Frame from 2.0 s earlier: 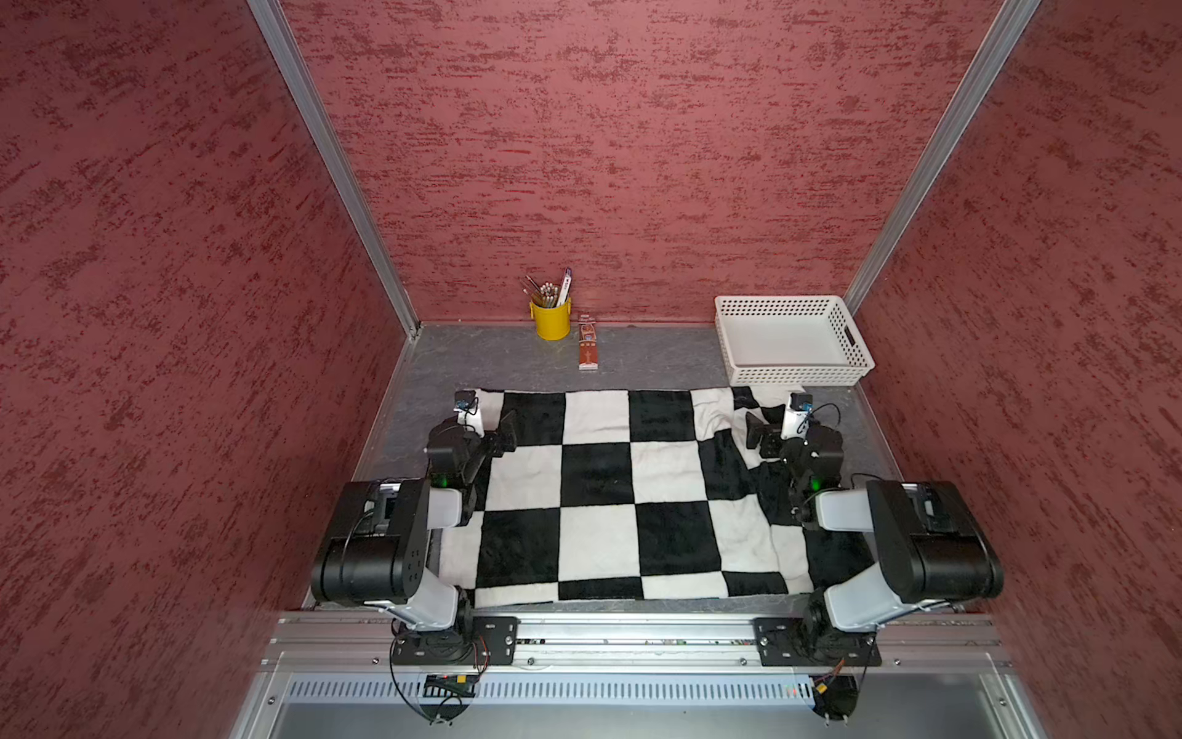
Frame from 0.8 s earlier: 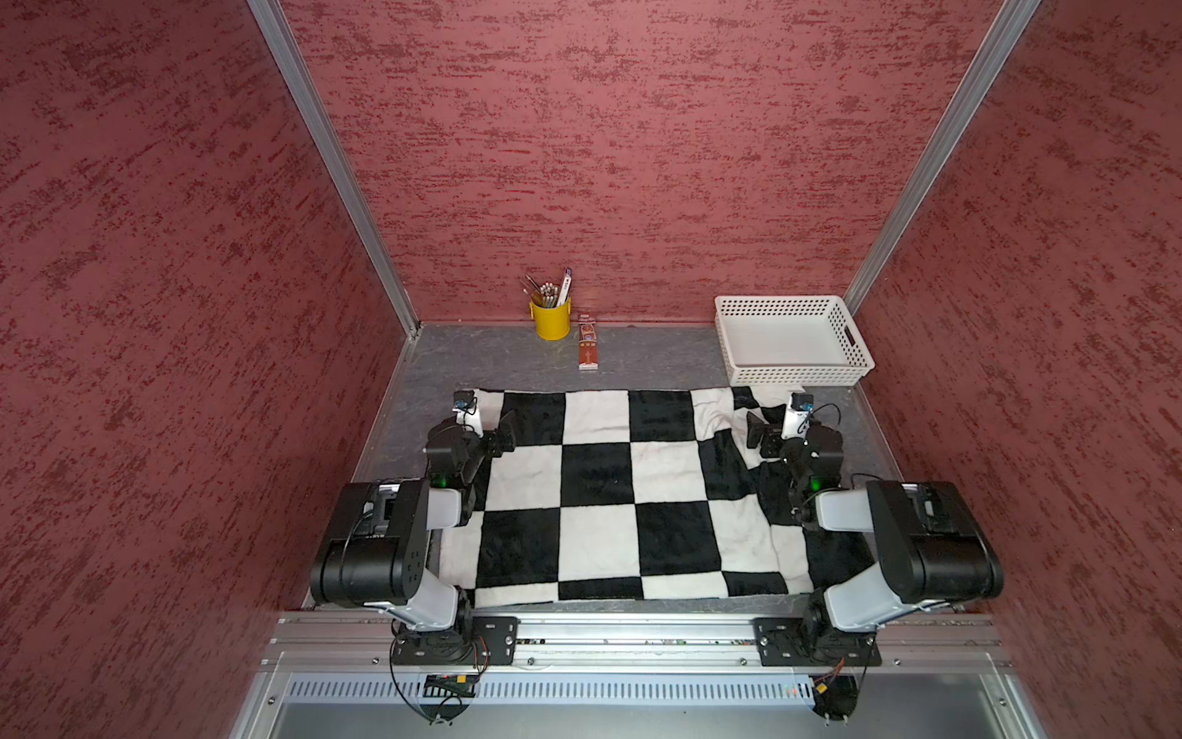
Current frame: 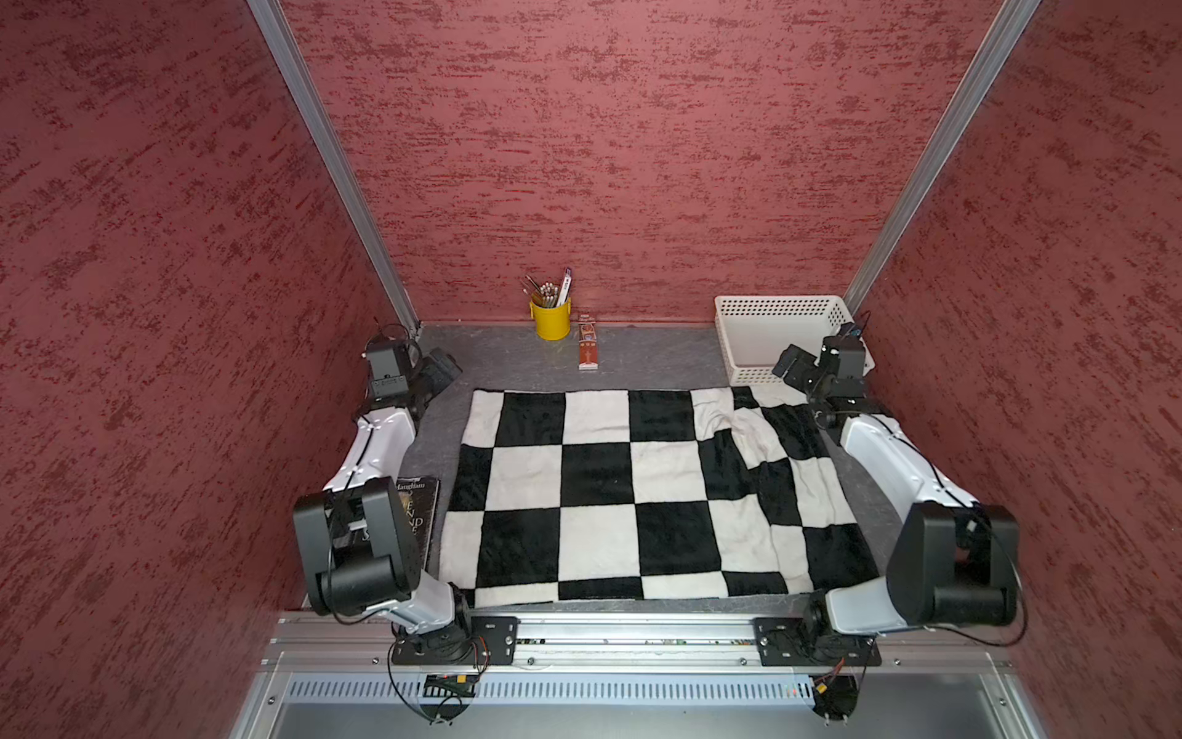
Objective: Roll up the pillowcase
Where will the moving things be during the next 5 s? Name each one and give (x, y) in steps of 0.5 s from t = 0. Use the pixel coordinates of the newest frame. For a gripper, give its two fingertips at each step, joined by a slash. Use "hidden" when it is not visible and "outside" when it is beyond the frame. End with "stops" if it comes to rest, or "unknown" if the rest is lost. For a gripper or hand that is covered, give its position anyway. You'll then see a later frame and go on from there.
black and white checkered pillowcase: (650, 495) (650, 495) (650, 495) (650, 495) (650, 495) (650, 495) (650, 487) (647, 460) (645, 455) (645, 475) (646, 482)
robot's left gripper: (421, 388)/(452, 359) (468, 403)/(492, 388) (474, 397)/(492, 387) (481, 396)/(492, 390) (483, 396)/(494, 390) (487, 396)/(493, 392) (484, 390)/(485, 389) (464, 336)/(465, 335) (459, 370)/(460, 369) (445, 412)/(446, 411) (440, 448)/(441, 447)
robot's right gripper: (785, 353)/(826, 374) (779, 372)/(817, 395) (787, 385)/(811, 402) (793, 384)/(810, 399) (793, 383)/(807, 395) (801, 388)/(802, 388) (815, 379)/(816, 380) (828, 337)/(829, 338) (833, 376)/(833, 377) (849, 421)/(849, 422) (857, 460)/(858, 461)

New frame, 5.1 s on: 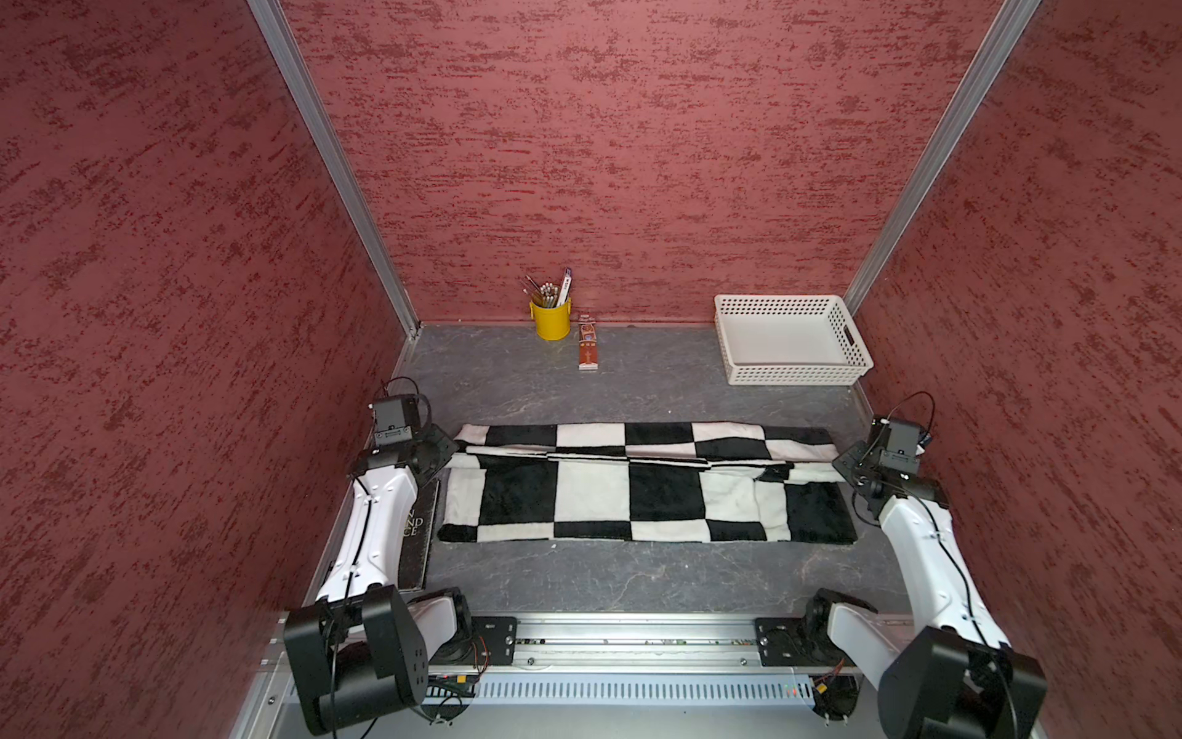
black and white checkered pillowcase: (646, 482) (646, 485) (646, 487) (646, 488) (645, 488) (639, 487) (613, 479) (584, 465) (584, 462) (589, 458) (613, 449)
robot's left gripper: (439, 454)/(441, 452) (433, 477)/(434, 475) (434, 499)/(435, 497) (432, 519)/(452, 495) (458, 460)/(481, 443) (525, 473)/(526, 473) (505, 491)/(506, 491) (539, 504)/(540, 504) (537, 466)/(538, 466) (537, 492)/(538, 492) (584, 484)/(585, 484)
robot's right gripper: (858, 467)/(859, 468) (864, 489)/(865, 490) (864, 501)/(865, 502) (859, 509)/(865, 515) (844, 481)/(868, 506) (775, 486)/(783, 490) (683, 442)/(690, 444) (640, 373)/(648, 375) (643, 372)/(646, 372) (644, 432)/(645, 432) (661, 382)/(662, 382)

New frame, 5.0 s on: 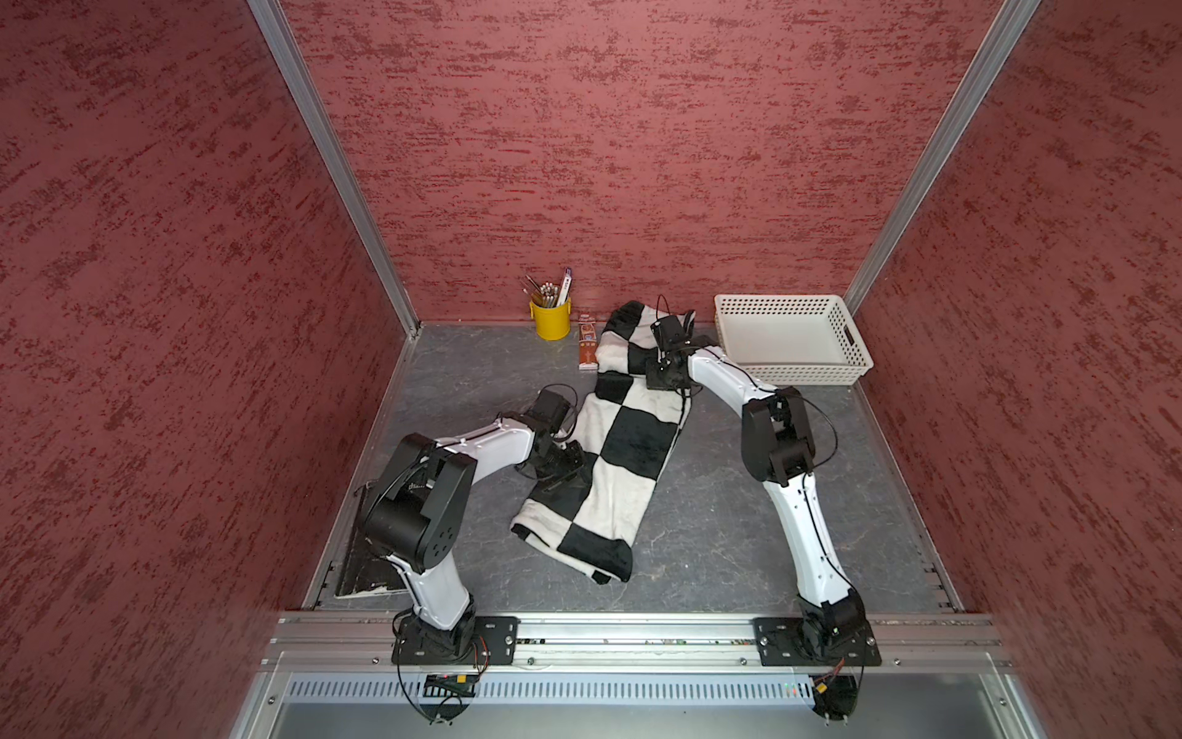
black and white checkered pillowcase: (613, 449) (615, 445) (615, 445) (615, 445) (615, 445) (616, 443) (622, 433) (627, 426) stops
robot's left gripper: (584, 485)/(585, 484) (532, 494)/(559, 480) (515, 522)/(544, 512) (519, 521)/(520, 520) (519, 519)/(521, 518) (509, 520)/(525, 509) (499, 502)/(518, 486) (522, 522)/(538, 511) (548, 486)/(557, 480) stops
robot's right gripper: (661, 382)/(662, 382) (657, 372)/(673, 371) (639, 408)/(658, 405) (599, 480)/(616, 462) (556, 563)/(564, 536) (558, 551)/(559, 550) (564, 519)/(564, 517) (587, 504)/(588, 503) (594, 493)/(595, 492) (590, 504)/(609, 483) (622, 519)/(640, 496)

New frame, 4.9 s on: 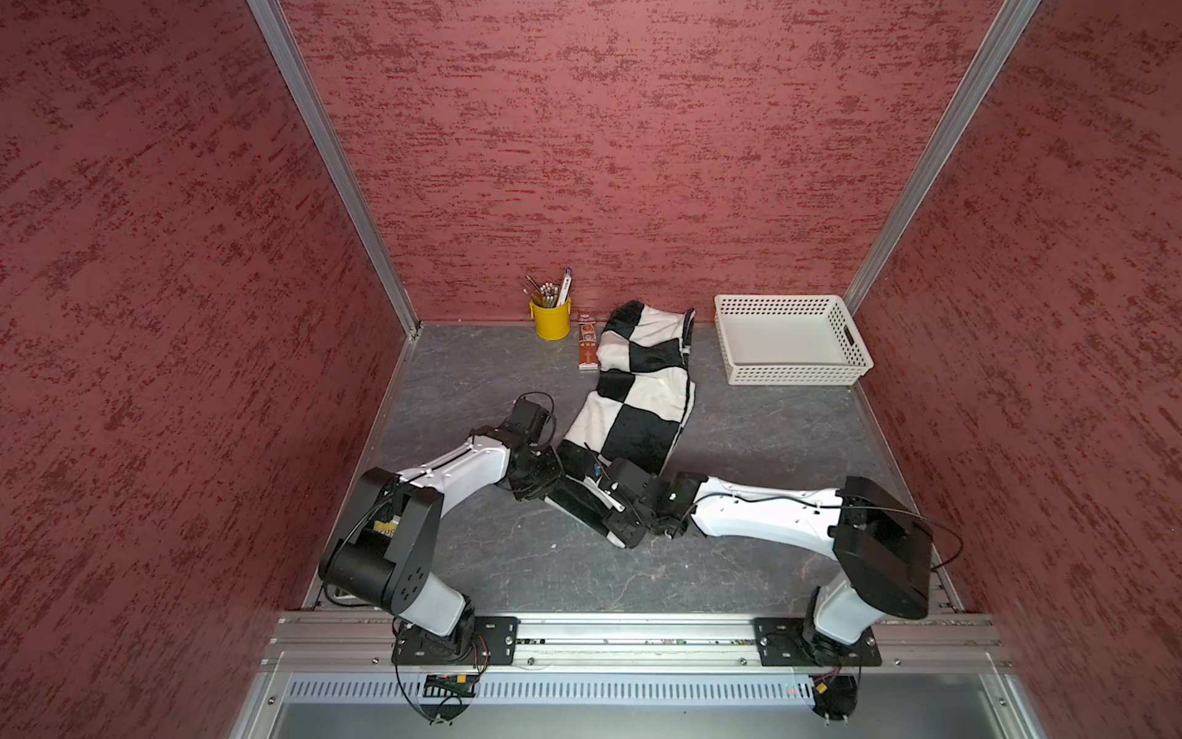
robot's left gripper: (553, 488)/(559, 484) (552, 484)/(559, 479) (524, 468)/(544, 451) (494, 481)/(525, 449) (494, 484)/(527, 451) (501, 483)/(535, 453) (538, 484)/(557, 472) (569, 455)/(577, 450) stops
robot's right gripper: (610, 523)/(629, 499) (631, 515)/(646, 498) (592, 511)/(605, 486) (570, 520)/(576, 497) (575, 504)/(576, 503) (580, 493)/(580, 492) (589, 478)/(590, 477) (595, 470)/(596, 470) (605, 466)/(619, 455) (642, 485)/(649, 479) (630, 464)/(644, 446)

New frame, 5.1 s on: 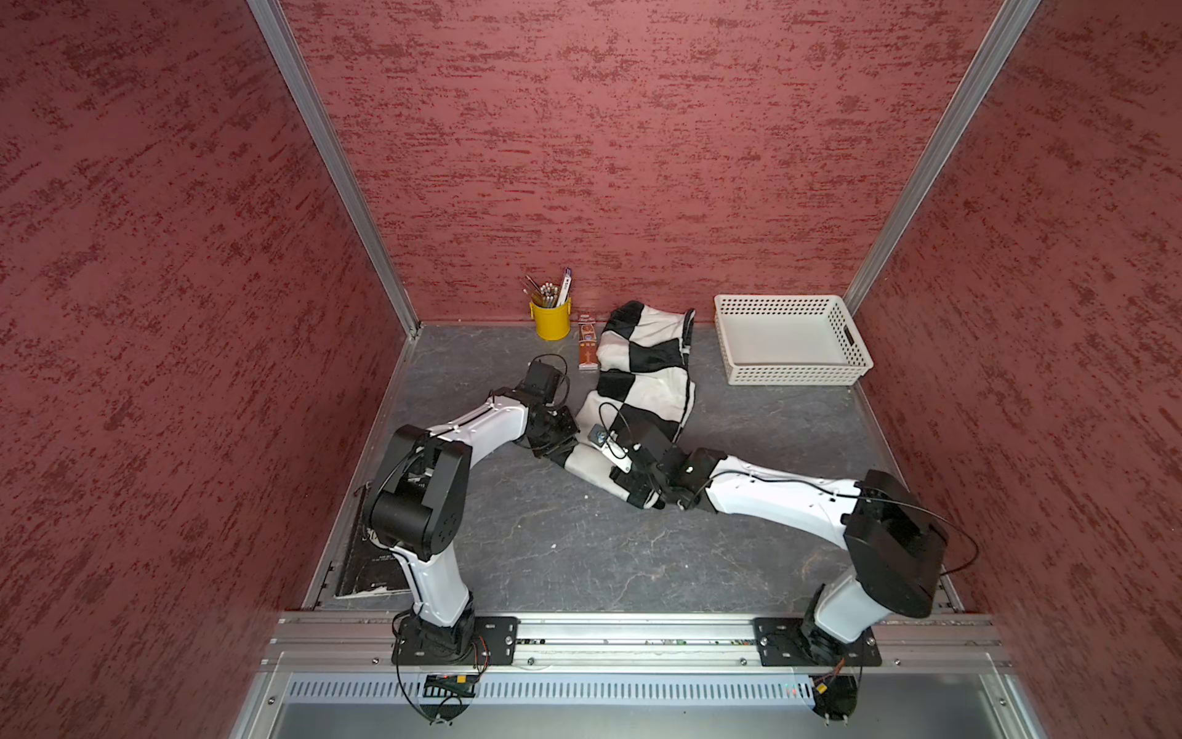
robot's left gripper: (571, 446)/(577, 442) (570, 446)/(576, 442) (562, 444)/(574, 436) (519, 429)/(534, 414) (554, 473)/(571, 463) (572, 445)/(586, 437) (567, 451)/(577, 443) (566, 450)/(577, 442) (561, 446)/(571, 437) (529, 422)/(542, 411) (558, 461)/(572, 453)
robot's right gripper: (616, 468)/(629, 447) (594, 490)/(600, 465) (598, 479)/(598, 477) (583, 493)/(583, 491) (598, 469)/(599, 469) (595, 460)/(599, 459) (595, 469)/(608, 446) (589, 486)/(595, 458) (593, 473)/(594, 472) (586, 487)/(587, 484) (590, 461)/(592, 460)

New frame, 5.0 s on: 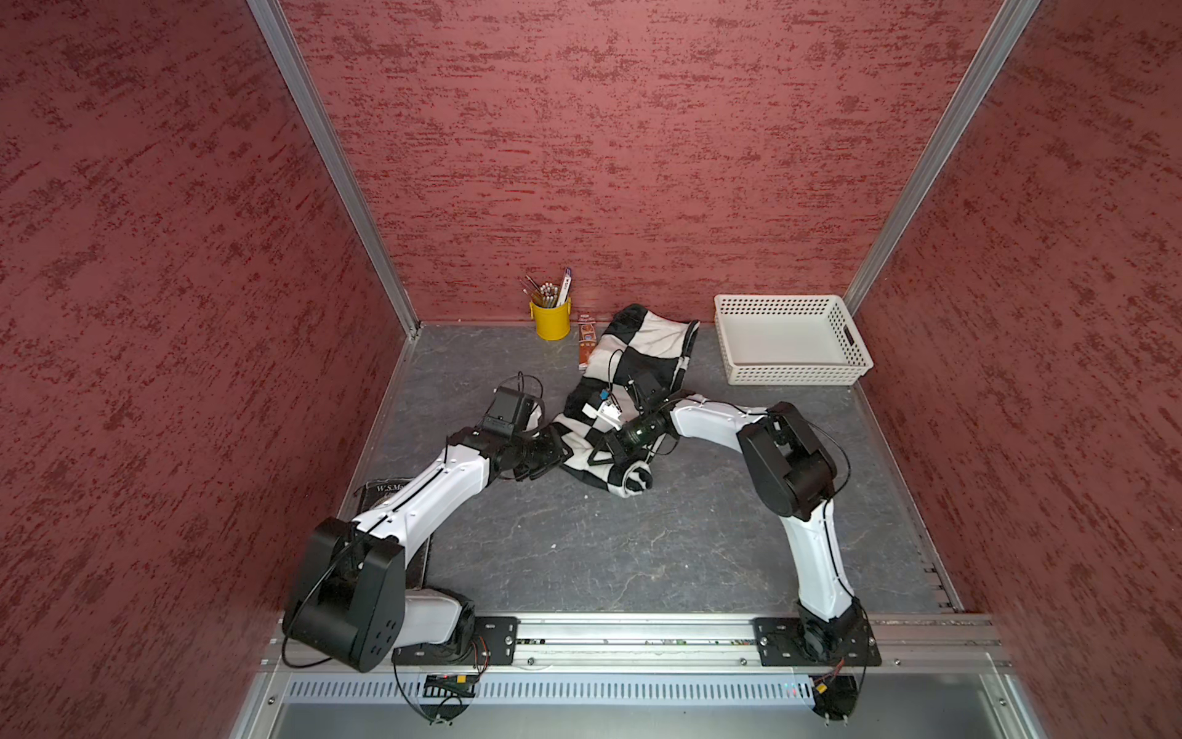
robot's left gripper: (558, 461)/(572, 453) (567, 443)/(576, 436) (560, 448)/(569, 440) (559, 447)/(567, 439) (528, 427)/(544, 411) (519, 447)/(537, 432) (545, 456)/(563, 444) (552, 447)/(568, 436) (552, 447)/(568, 436) (542, 437)/(559, 423) (544, 421)/(563, 407)
robot's right gripper: (590, 461)/(592, 460) (593, 457)/(601, 452) (596, 497)/(606, 465) (597, 484)/(600, 463) (590, 485)/(592, 481) (585, 483)/(587, 481) (594, 466)/(599, 464) (591, 453)/(608, 432) (583, 487)/(593, 454) (592, 471)/(593, 468) (606, 442)/(609, 441)

